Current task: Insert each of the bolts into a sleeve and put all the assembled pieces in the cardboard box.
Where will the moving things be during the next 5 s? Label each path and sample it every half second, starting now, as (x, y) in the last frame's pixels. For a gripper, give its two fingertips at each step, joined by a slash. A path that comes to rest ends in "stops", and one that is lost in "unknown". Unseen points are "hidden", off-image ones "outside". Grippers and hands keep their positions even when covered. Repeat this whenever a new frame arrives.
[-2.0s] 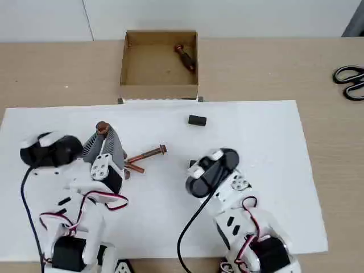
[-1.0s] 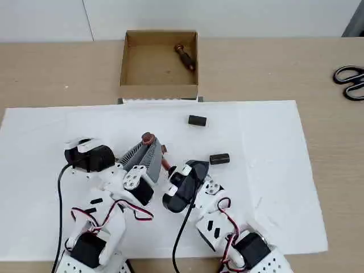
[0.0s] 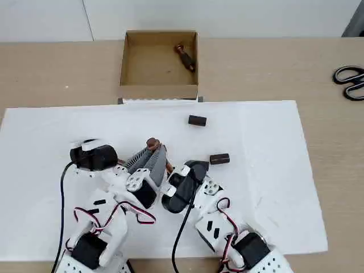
copper bolt: (153, 148) (166, 167) (167, 168) (172, 173) (172, 173) (195, 153) hidden hidden hidden hidden hidden
left gripper: (148, 147)/(162, 144) (161, 165)/(175, 164) (162, 165)/(176, 165) (164, 165)/(181, 174) (144, 150)/(150, 152) (121, 156)/(126, 158) (115, 157)/(119, 159) (110, 156)/(115, 158) stops
right gripper: (168, 179)/(177, 171) (168, 179)/(177, 170) (166, 177)/(175, 169) (168, 179)/(177, 170) (168, 179)/(177, 170) (191, 158)/(201, 151) (187, 113)/(197, 107) (171, 51)/(181, 46) (169, 61)/(179, 55) (166, 63)/(183, 50) (173, 77)/(189, 66)

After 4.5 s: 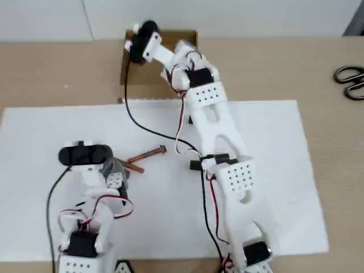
right gripper: (166, 63)/(183, 50) (173, 77)/(189, 66) (180, 92)/(194, 82) (188, 112)/(199, 102) (200, 156)/(204, 141) (197, 168)/(199, 151) (195, 169)/(197, 155) (196, 169)/(197, 157) (195, 170)/(197, 159) (195, 172)/(197, 161) (195, 168)/(197, 158)

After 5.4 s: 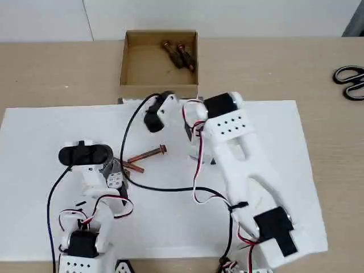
copper bolt: (147, 154) (147, 154) (147, 154) (147, 154) (147, 154) (147, 154) (147, 154) (147, 154) hidden hidden (133, 127)
left gripper: (109, 155)/(114, 157) (111, 149)/(117, 150) (106, 140)/(112, 142) (115, 125)/(123, 129) (136, 138)/(144, 148) (140, 142)/(147, 152) (144, 145)/(150, 155) (147, 147)/(152, 157) (146, 141)/(151, 149) (146, 135)/(150, 141) (135, 125)/(140, 130)
right gripper: (197, 159)/(200, 149) (223, 156)/(229, 148) (238, 157)/(246, 149) (239, 158)/(247, 150) (245, 169)/(252, 160) (245, 169)/(252, 160) (245, 169)/(252, 160) (245, 169)/(252, 160) (246, 166)/(254, 158) (247, 164)/(256, 157) (249, 175)/(259, 169)

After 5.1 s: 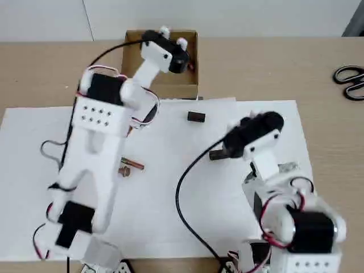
copper bolt: (133, 127) (129, 122) (123, 124) (113, 136) (129, 147) (142, 151) (142, 151) (144, 152) (148, 154) (152, 163) (155, 167)
left gripper: (132, 122)/(138, 128) (125, 119)/(134, 122) (117, 123)/(129, 121) (107, 135)/(121, 130) (123, 146)/(138, 141) (136, 150)/(152, 146) (136, 150)/(152, 146) (137, 151)/(153, 147) (141, 153)/(157, 149) (145, 161)/(162, 158) (149, 165)/(164, 163)
right gripper: (249, 178)/(260, 172) (246, 167)/(257, 163) (230, 164)/(241, 159) (195, 171)/(205, 164) (171, 179)/(181, 170) (164, 182)/(173, 174) (163, 182)/(172, 174) (163, 182)/(172, 173) (163, 182)/(172, 173) (159, 180)/(167, 171) (156, 180)/(165, 171)

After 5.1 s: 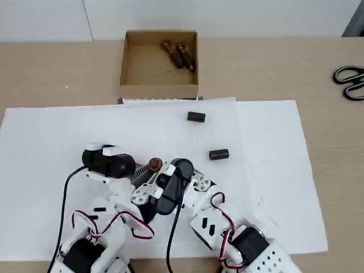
copper bolt: (156, 168) (157, 167) hidden (187, 155) (206, 144) hidden hidden (173, 66) (173, 67) hidden hidden
left gripper: (150, 165)/(165, 163) (148, 164)/(165, 163) (141, 152)/(166, 157) (112, 148)/(122, 151) (96, 145)/(102, 146) (100, 145)/(106, 147) (104, 146)/(110, 148) stops
right gripper: (156, 180)/(164, 171) (157, 180)/(166, 171) (157, 181)/(165, 172) (177, 166)/(187, 159) (200, 149)/(211, 142) (186, 107)/(197, 101) (172, 65)/(183, 59) (168, 65)/(179, 59) (166, 69)/(183, 57) (168, 71)/(186, 59) (177, 87)/(194, 73)

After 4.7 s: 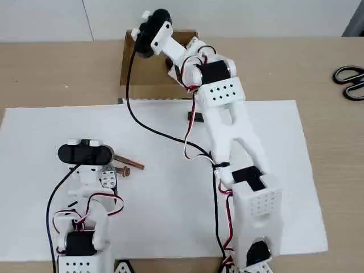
left gripper: (105, 146)/(111, 148) (105, 146)/(111, 148) (105, 146)/(111, 148) (105, 146)/(111, 148) (105, 146)/(111, 148) (105, 146)/(111, 148) (105, 146)/(111, 148) (105, 146)/(111, 148) (105, 146)/(111, 148) (103, 145)/(109, 148) (98, 147)/(103, 149)
right gripper: (170, 73)/(188, 59) (182, 96)/(197, 82) (194, 119)/(206, 105) (206, 142)/(216, 129) (210, 148)/(216, 134) (214, 155)/(217, 140) (218, 160)/(218, 145) (217, 159)/(217, 148) (219, 156)/(219, 146) (235, 149)/(240, 140) (250, 154)/(258, 146)

